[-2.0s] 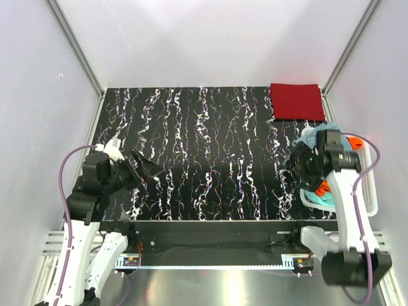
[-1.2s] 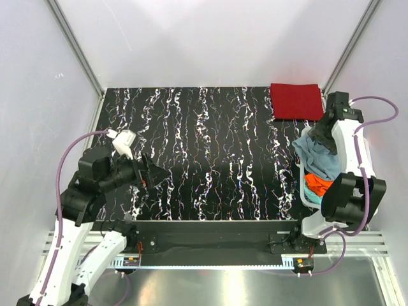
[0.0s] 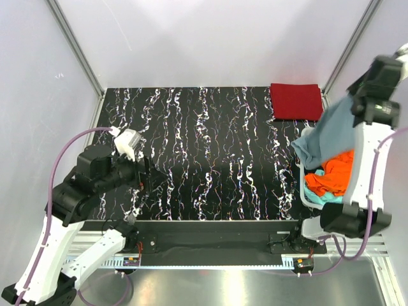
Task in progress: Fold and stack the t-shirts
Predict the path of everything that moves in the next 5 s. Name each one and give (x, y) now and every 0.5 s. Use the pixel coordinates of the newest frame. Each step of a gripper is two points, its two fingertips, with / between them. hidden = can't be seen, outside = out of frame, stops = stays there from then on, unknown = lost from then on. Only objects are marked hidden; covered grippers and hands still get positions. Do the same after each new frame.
grey-blue t-shirt: (328, 134) (299, 144) (269, 155) (239, 165) (219, 175) (221, 184) (222, 190) (222, 190) (222, 190) (223, 189) (224, 186)
robot's left gripper: (149, 169)/(168, 175) (145, 178)/(162, 179) (138, 174)/(154, 172) (114, 149)/(136, 152) (121, 148)/(144, 149) (162, 180)/(179, 177) (186, 197)/(199, 191) (195, 199)/(200, 197) (195, 190)/(196, 189) (195, 190)/(195, 190) (189, 178)/(189, 178)
robot's right gripper: (360, 85)/(360, 85) outside outside (230, 97)/(230, 97) (191, 68)/(191, 73) (215, 140)/(227, 148) (219, 198)/(235, 196) (231, 191)/(234, 190) (230, 189)/(239, 186) (230, 187)/(235, 185) (240, 172)/(240, 172)

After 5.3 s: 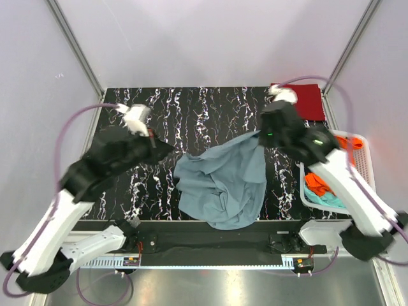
grey-blue t-shirt: (225, 184) (267, 178) (266, 185) (266, 187) (266, 187) (265, 180) (280, 165) (284, 157) (213, 156) (196, 157) (194, 156)
robot's left gripper: (174, 147)/(174, 147) (153, 141)/(174, 149) (203, 175)/(220, 187) (224, 177)/(235, 185) (225, 184)/(231, 188) (223, 167)/(223, 167) (213, 136)/(213, 136) (210, 117)/(210, 117) (145, 144)/(145, 144) (124, 159)/(146, 151) (146, 160)/(161, 159)
robot's right gripper: (261, 135)/(261, 135) (319, 114)/(319, 114) (295, 125)/(295, 125) (297, 127)/(297, 127) (301, 128)/(301, 128) (315, 125)/(315, 125) (396, 104)/(396, 104) outside (206, 50)/(208, 49) (200, 121)/(218, 117) (226, 190)/(229, 191)

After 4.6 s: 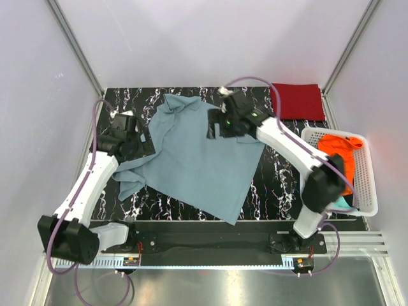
grey-blue t-shirt: (194, 156) (194, 156) (194, 156) (199, 154) (204, 152) stops
robot's left gripper: (131, 157)/(152, 152) (147, 160)/(163, 159) (144, 159)/(158, 159) (151, 154)/(151, 154) (109, 127)/(119, 123) (118, 160)/(134, 153) (158, 194)/(165, 187) (160, 185)/(165, 181) stops
robot's right gripper: (208, 137)/(226, 136) (225, 193)/(228, 194) (231, 194)/(231, 194) (244, 190)/(244, 190) (267, 171)/(267, 171) (255, 170)/(262, 173) (250, 182)/(260, 186) stops

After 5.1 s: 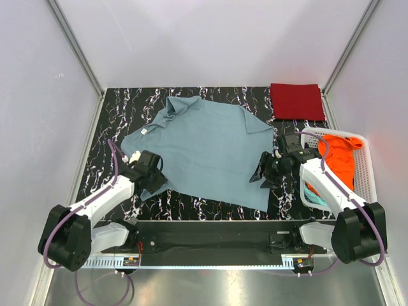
grey-blue t-shirt: (204, 152) (204, 152) (207, 152) (208, 152) (208, 152) (208, 152) (208, 150) (208, 148) (178, 139) (165, 168) (185, 182)
robot's left gripper: (160, 186)/(165, 181) (162, 184)/(163, 184) (159, 165)/(159, 165) (157, 159)/(157, 159) (157, 160)/(157, 160) (158, 160)/(158, 160) (157, 160)/(157, 160) (151, 155)/(151, 155) (116, 113)/(116, 113) outside (79, 91)/(79, 91)
robot's right gripper: (251, 181)/(260, 186) (251, 181)/(260, 186) (262, 191)/(269, 197) (262, 203)/(268, 209) (261, 209)/(267, 216) (263, 205)/(269, 212) (264, 205)/(265, 207) (263, 188)/(263, 188) (267, 133)/(267, 133) (309, 114)/(309, 114) (285, 115)/(285, 115)

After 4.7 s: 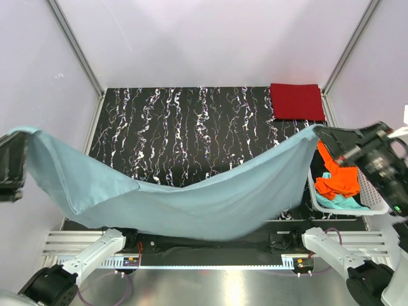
grey-blue t-shirt: (175, 194) (194, 170) (198, 138) (180, 94) (167, 127) (181, 168) (202, 164) (207, 159) stops
robot's left gripper: (24, 124)/(24, 124) (131, 66)/(131, 66) (160, 72)/(160, 72) (128, 24)/(128, 24) outside (68, 34)/(68, 34) (154, 82)/(154, 82) (158, 79)/(158, 79) (153, 70)/(153, 70) (145, 69)/(145, 69) (164, 77)/(164, 77)
robot's right gripper: (316, 124)/(316, 124) (266, 106)/(266, 106) (278, 107)/(278, 107) (293, 70)/(293, 70) (365, 74)/(365, 74) (309, 71)/(309, 71) (271, 102)/(271, 102) (269, 102)/(269, 102) (273, 97)/(273, 97) (275, 97)/(275, 97) (279, 98)/(279, 98)

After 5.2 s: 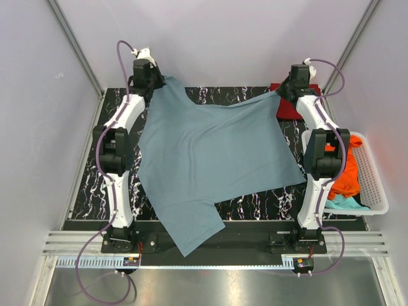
robot's left gripper: (162, 78)/(162, 78) (148, 78)/(148, 78) (144, 78)/(147, 77) (135, 107)/(152, 99) (158, 177)/(173, 169) (144, 184)/(155, 172) (134, 186)/(143, 172) (126, 184)/(136, 171) (140, 206)/(147, 196) (142, 204)/(148, 198) (142, 209)/(148, 204)
robot's right gripper: (279, 92)/(279, 92) (271, 97)/(271, 97) (268, 90)/(269, 91) (269, 101)/(282, 110) (246, 157)/(261, 161) (249, 166)/(252, 167) (237, 180)/(241, 181) (238, 169)/(243, 171) (251, 167)/(256, 169) (256, 166)/(261, 169) (259, 165)/(263, 168)

